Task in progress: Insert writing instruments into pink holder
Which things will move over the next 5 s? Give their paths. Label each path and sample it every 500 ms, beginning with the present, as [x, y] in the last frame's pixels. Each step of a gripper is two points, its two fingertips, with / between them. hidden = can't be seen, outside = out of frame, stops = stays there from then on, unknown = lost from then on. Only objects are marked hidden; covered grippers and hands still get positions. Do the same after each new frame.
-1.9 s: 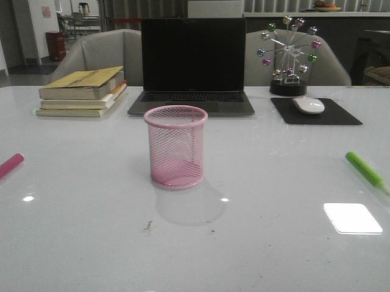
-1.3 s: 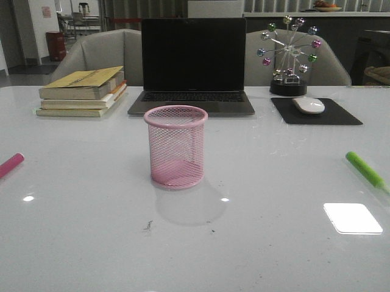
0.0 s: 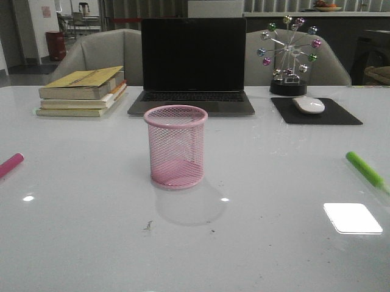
green marker pen: [369, 174] [369, 174] [369, 174] [369, 174] [369, 174] [369, 174] [368, 174] [354, 135] [208, 44] [160, 77] [177, 134]
robot's right gripper: outside outside outside [385, 135]/outside [358, 166]/outside [357, 173]/[382, 173] [357, 185]/[379, 185] [345, 147]/[364, 147] [197, 32]/[214, 32] [147, 75]/[164, 74] [140, 98]/[171, 94]

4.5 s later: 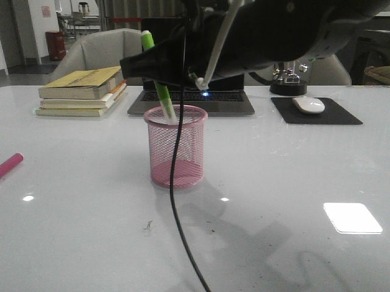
green marker pen: [159, 78] [177, 134] stops
pink marker pen: [4, 170] [4, 170] [4, 170] [4, 170] [4, 170] [4, 170] [4, 170] [4, 170] [4, 170] [3, 170] [2, 153]
robot's left gripper: outside outside outside outside outside outside outside outside/[9, 165] outside/[11, 177] outside outside
robot's right gripper: [147, 76]/[164, 75] [140, 97]/[171, 94] [182, 23]/[219, 22] [326, 46]/[365, 39] outside stops

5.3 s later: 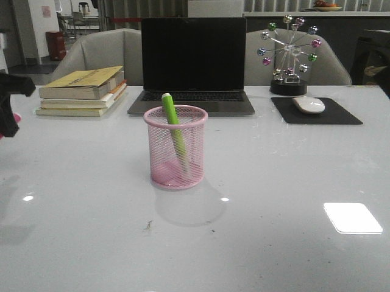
pink marker pen: [1, 131] [25, 39] [83, 62] [140, 85] [173, 105] [172, 121] [171, 137] stops
robot's left gripper: outside [34, 12]/[48, 11] [155, 11]/[168, 11] [180, 73]/[192, 75] [176, 94]/[196, 98] [165, 54]/[189, 57] outside outside outside outside outside

